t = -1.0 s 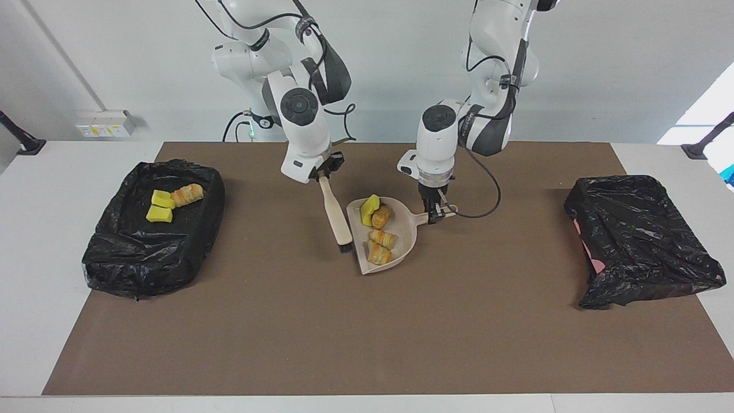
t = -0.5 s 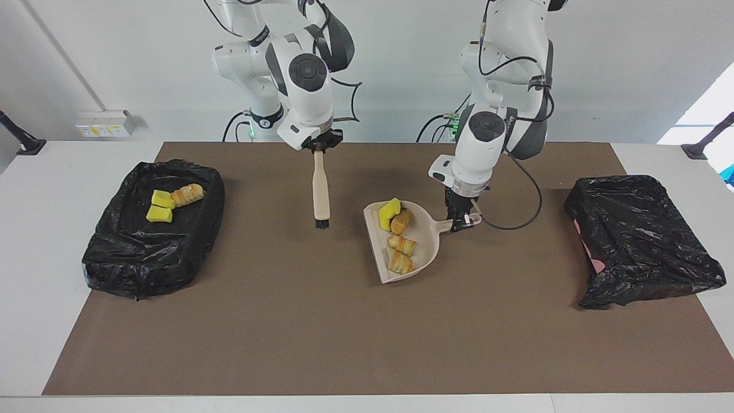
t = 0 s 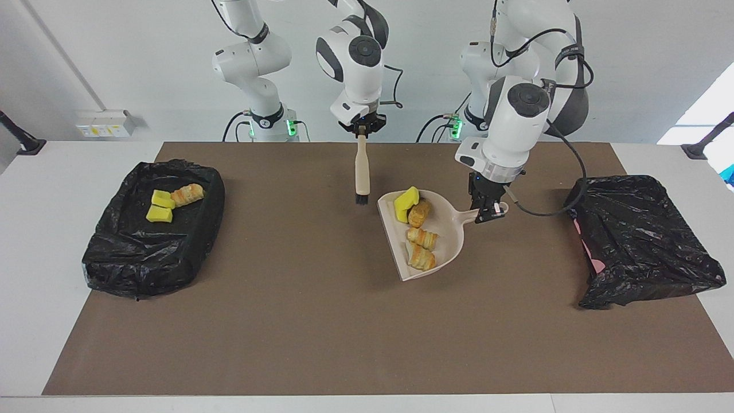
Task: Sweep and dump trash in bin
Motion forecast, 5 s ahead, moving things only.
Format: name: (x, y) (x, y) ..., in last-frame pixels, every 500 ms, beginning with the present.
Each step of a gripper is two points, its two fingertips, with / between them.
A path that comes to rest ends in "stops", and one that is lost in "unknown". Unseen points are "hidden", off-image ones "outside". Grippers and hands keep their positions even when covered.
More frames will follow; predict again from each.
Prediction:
beige dustpan: (424, 232) (474, 228) (526, 218) (589, 200) (648, 190) (678, 210) (692, 222) (710, 208) (679, 211) (605, 224) (541, 231)
yellow-green sponge: (406, 203) (453, 196) (506, 188) (569, 171) (626, 163) (648, 184) (640, 201) (624, 206) (617, 208) stops
brown oval bread roll: (419, 213) (467, 208) (520, 200) (583, 184) (641, 174) (664, 193) (652, 214) (629, 222) (619, 226) hidden (619, 226)
striped croissant: (421, 237) (471, 234) (524, 225) (586, 207) (644, 197) (671, 218) (667, 237) (659, 244) stops
striped croissant: (421, 257) (472, 255) (525, 246) (587, 225) (644, 213) (671, 235) (671, 256) (662, 265) stops
robot's left gripper: (473, 213)/(478, 222) (528, 206)/(534, 216) (585, 206)/(591, 216) (644, 194)/(651, 203) (711, 173)/(718, 183) outside outside outside outside (652, 178)/(664, 185) (564, 179)/(576, 184)
robot's right gripper: (357, 136)/(365, 137) (369, 147)/(376, 147) (369, 148)/(377, 148) (359, 153)/(383, 152) (334, 190)/(364, 190) (264, 215)/(298, 217) (185, 180)/(224, 184) (139, 117)/(180, 122) (139, 119)/(180, 124) (143, 117)/(184, 122) (150, 115)/(191, 119)

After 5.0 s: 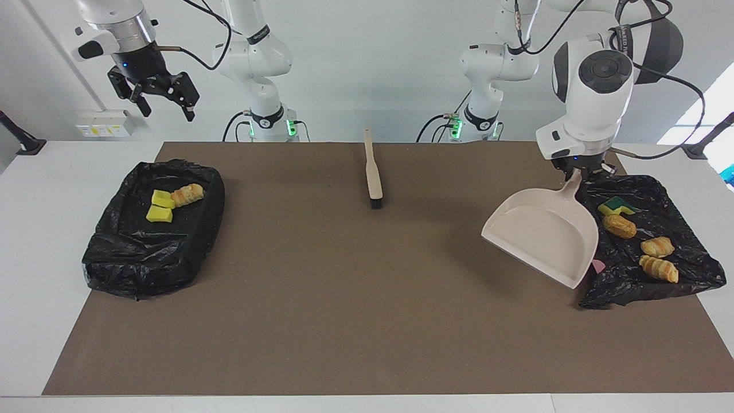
beige dustpan: (544, 232) (486, 226) (435, 225) (404, 250) (388, 263) (384, 268) stops
robot's left gripper: (568, 179)/(580, 184) (492, 172)/(504, 175) (437, 174)/(449, 176) (400, 202)/(411, 204) (382, 219)/(392, 219) (377, 226)/(387, 226) (372, 227)/(402, 227) (424, 228)/(459, 226) (488, 215)/(525, 217) (525, 181)/(563, 183) (546, 149)/(586, 152)

